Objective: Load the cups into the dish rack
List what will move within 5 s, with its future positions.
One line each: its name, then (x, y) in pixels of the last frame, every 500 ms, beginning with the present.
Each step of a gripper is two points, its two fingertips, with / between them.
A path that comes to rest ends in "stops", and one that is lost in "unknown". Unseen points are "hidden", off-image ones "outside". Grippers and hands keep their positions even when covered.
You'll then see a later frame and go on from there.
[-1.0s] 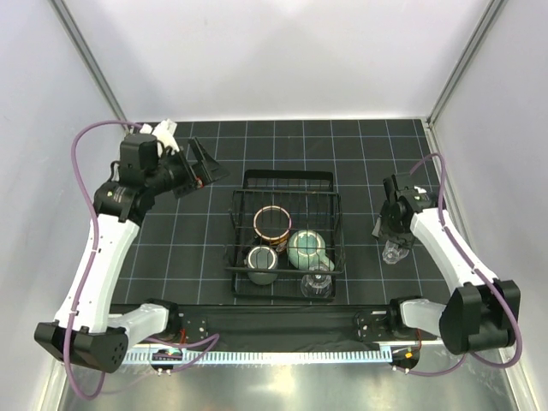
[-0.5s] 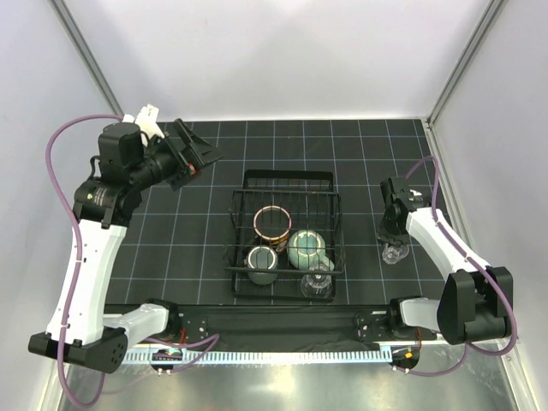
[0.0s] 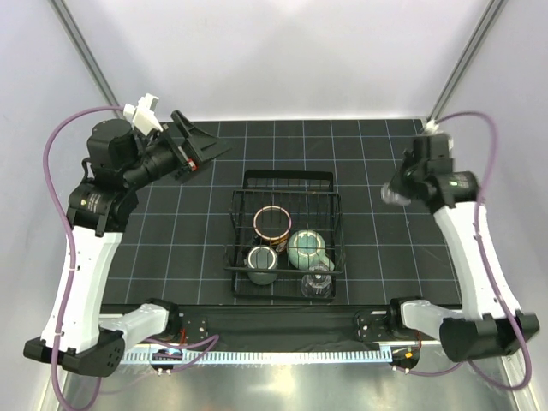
clear faceted glass cup: (396, 193) (340, 149) (337, 153) (335, 156) (333, 158) (320, 164) (295, 182) (290, 205) (287, 227) (285, 230) (283, 232)
robot's left gripper: (213, 160)/(230, 144) (251, 145)/(265, 138) (296, 150)/(312, 144) (299, 138)/(310, 134) (324, 153)/(334, 149) (323, 158)/(329, 155) (274, 184)/(289, 184) (278, 200)/(295, 204) (277, 219)/(293, 224) (278, 220)/(294, 226) (276, 224)/(293, 230)
robot's right gripper: (393, 188)/(393, 188) (355, 148)/(355, 148) (354, 152)/(354, 152) (352, 155)/(352, 155) (350, 155)/(350, 155) (350, 157)/(346, 158) (354, 167)/(366, 174) (352, 172)/(365, 181) (351, 175)/(364, 184) (351, 178)/(365, 187) (351, 181)/(364, 190)

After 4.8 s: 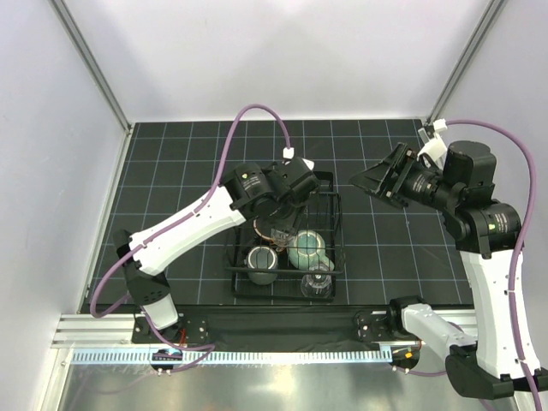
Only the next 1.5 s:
robot's left gripper: (277, 223)/(292, 229) (268, 221)/(299, 233) (206, 192)/(244, 194) (185, 216)/(219, 211)
robot's right gripper: (351, 180)/(365, 189) (350, 182)/(364, 191) (351, 189)/(374, 199) (365, 216)/(395, 224)

